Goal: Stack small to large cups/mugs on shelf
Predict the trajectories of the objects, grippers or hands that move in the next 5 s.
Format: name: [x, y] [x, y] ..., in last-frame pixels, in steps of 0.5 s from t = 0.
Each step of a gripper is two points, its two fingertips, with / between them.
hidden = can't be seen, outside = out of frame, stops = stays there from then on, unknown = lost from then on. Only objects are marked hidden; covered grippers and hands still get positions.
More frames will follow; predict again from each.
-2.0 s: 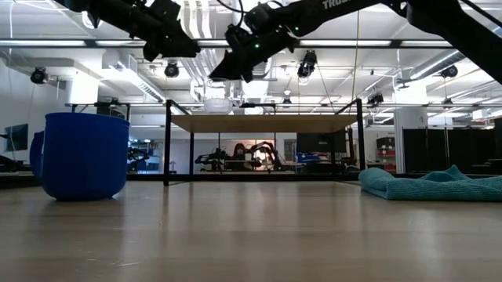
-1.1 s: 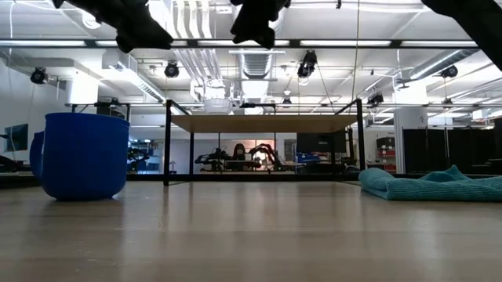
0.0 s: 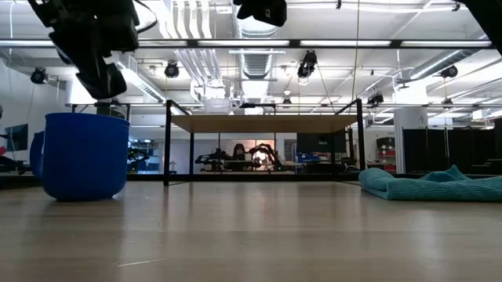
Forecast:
dark blue mug: [82, 156] [82, 156] [83, 156] [83, 156] [84, 156] [85, 156] [89, 157] [91, 152] [100, 127] [134, 92] [150, 79]
robot's left gripper: [104, 89]/[97, 77] [102, 106]/[99, 99] [92, 122]/[89, 116] [89, 121]/[86, 114] [106, 123]/[104, 117] [110, 129]/[108, 124] [115, 126]/[113, 120] [110, 140]/[108, 135] [118, 121]/[118, 120] [154, 79]/[154, 79] [171, 79]/[171, 79]
robot's right gripper: [237, 7]/[240, 18] [211, 1]/[214, 12] [204, 18]/[208, 29] [201, 18]/[205, 28] [201, 18]/[205, 27] [201, 17]/[205, 27] [201, 18]/[205, 27] [201, 18]/[205, 27] [201, 18]/[204, 27] outside outside

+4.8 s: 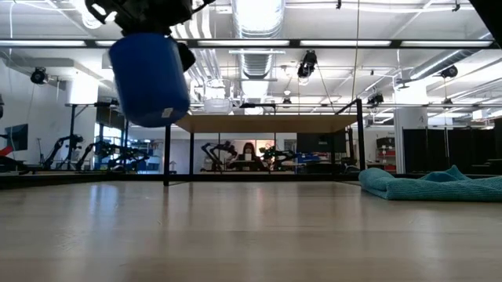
dark blue mug: [149, 80] [152, 79] [155, 77] [158, 76] [167, 69] [176, 62] [184, 55] stops
robot's left gripper: [168, 73]/[168, 73] [175, 87]/[175, 87] [175, 78]/[175, 78] [176, 71]/[176, 71] [193, 64]/[193, 64] [193, 54]/[193, 54] [192, 56]/[192, 56] [189, 60]/[189, 60] [193, 53]/[193, 53] [194, 51]/[194, 51] [193, 49]/[193, 49]
robot's right gripper: outside [179, 3]/[175, 14] [180, 6]/[176, 16] outside/[172, 9] outside [195, 12]/[191, 13] [196, 14]/[192, 14] [196, 13]/[193, 12] [190, 9]/[187, 10] [186, 8]/[184, 10] [185, 17]/[184, 19]

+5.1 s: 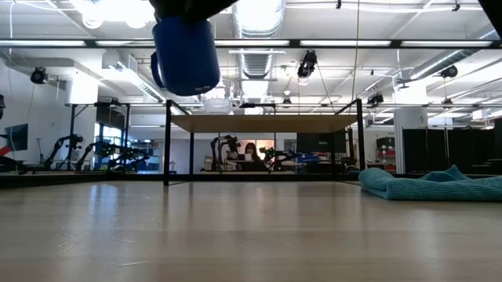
dark blue mug: [186, 56] [184, 52] [183, 56] [184, 56] [190, 55] [213, 64] [236, 73] [259, 81] [268, 89] [271, 93] [270, 94]
robot's left gripper: [195, 47]/[195, 47] [195, 48]/[194, 48] [197, 46]/[197, 46] [199, 45]/[199, 44] [200, 49]/[197, 43] outside outside [219, 1]/outside outside outside outside
robot's right gripper: [186, 24]/[185, 26] [184, 31]/[183, 30] [183, 31]/[183, 31] [182, 31]/[182, 31] [185, 30]/[185, 30] [210, 44]/[210, 44] [235, 39]/[235, 39] [244, 67]/[244, 67] [256, 79]/[256, 79] [257, 82]/[257, 82] [255, 83]/[255, 83]

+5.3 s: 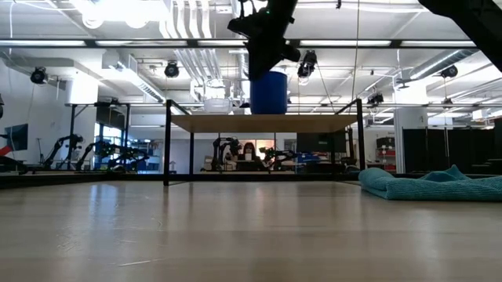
robot's right gripper: [251, 82]/[253, 83] [244, 76]/[250, 79] [267, 39]/[272, 43] outside outside [439, 3]/[435, 12] outside outside outside outside outside

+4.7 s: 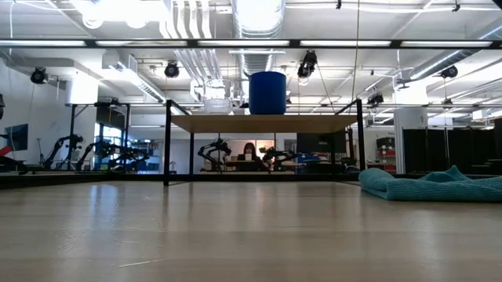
light blue cup: hidden hidden hidden hidden [473, 70] [352, 52] [320, 74] [318, 80] [316, 86] [318, 90] [324, 91]
robot's left gripper: outside outside outside outside outside outside [225, 8]/[227, 4] [219, 20]/[222, 16] [219, 21]/[221, 17] [219, 21]/[222, 17] [221, 25]/[224, 21]
robot's right gripper: outside outside outside outside [467, 65]/[467, 65] [358, 43]/[358, 43] [325, 65]/[325, 65] [309, 75]/[309, 75] [315, 74]/[315, 74] [325, 83]/[325, 83] [328, 84]/[328, 84]

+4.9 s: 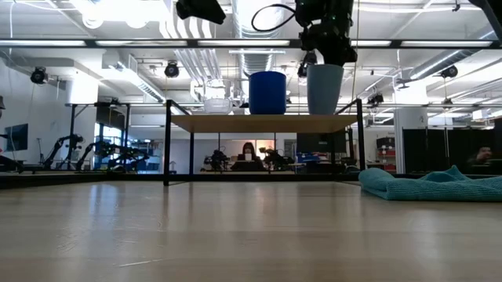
robot's right gripper: [328, 83]/[328, 83] [329, 85]/[331, 86] [320, 85]/[323, 86] [318, 86]/[321, 86] [316, 72]/[319, 72] [278, 42]/[281, 46] [268, 69]/[271, 72] [270, 84]/[273, 85] [274, 87]/[277, 88] [273, 83]/[276, 83] [249, 45]/[251, 48]

